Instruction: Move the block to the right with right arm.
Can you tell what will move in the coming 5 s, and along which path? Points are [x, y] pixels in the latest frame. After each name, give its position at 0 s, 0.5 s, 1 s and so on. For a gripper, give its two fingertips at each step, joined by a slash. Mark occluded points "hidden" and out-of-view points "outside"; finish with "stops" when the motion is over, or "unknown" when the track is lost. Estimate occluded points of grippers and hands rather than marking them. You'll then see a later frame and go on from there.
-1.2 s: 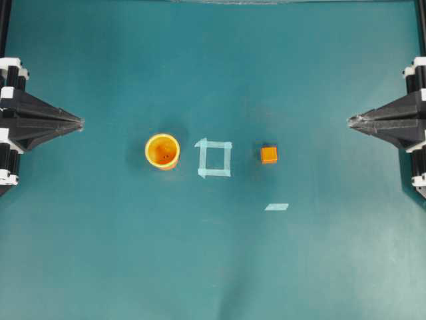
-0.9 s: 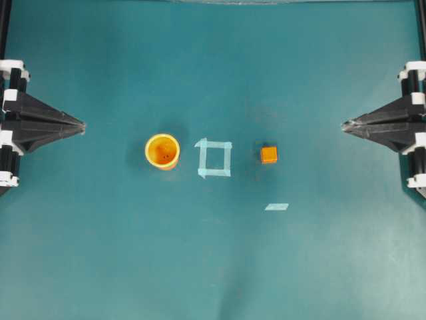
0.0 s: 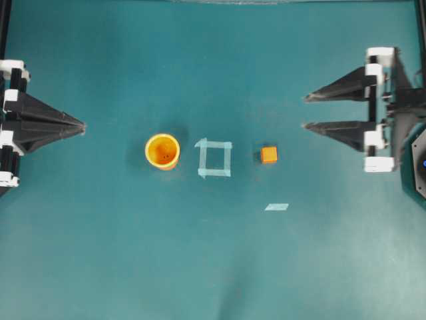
orange block: [269, 155] [269, 155] [269, 155] [269, 155] [267, 151] [265, 146] [271, 138] [308, 137] [347, 137] [394, 137] hidden
robot's right gripper: [310, 137]/[311, 88] [269, 148]/[271, 103] [259, 161]/[260, 121] [269, 169]/[266, 130] [266, 172]/[263, 134] [263, 168]/[261, 138] [262, 155]/[262, 123] [286, 156]/[286, 122] [344, 155]/[344, 119] [391, 155]/[390, 118] [420, 156]/[418, 120]

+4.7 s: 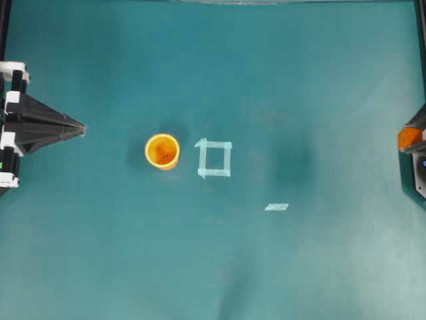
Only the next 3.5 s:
robot's right gripper: [406, 156]/[404, 120] outside outside stops

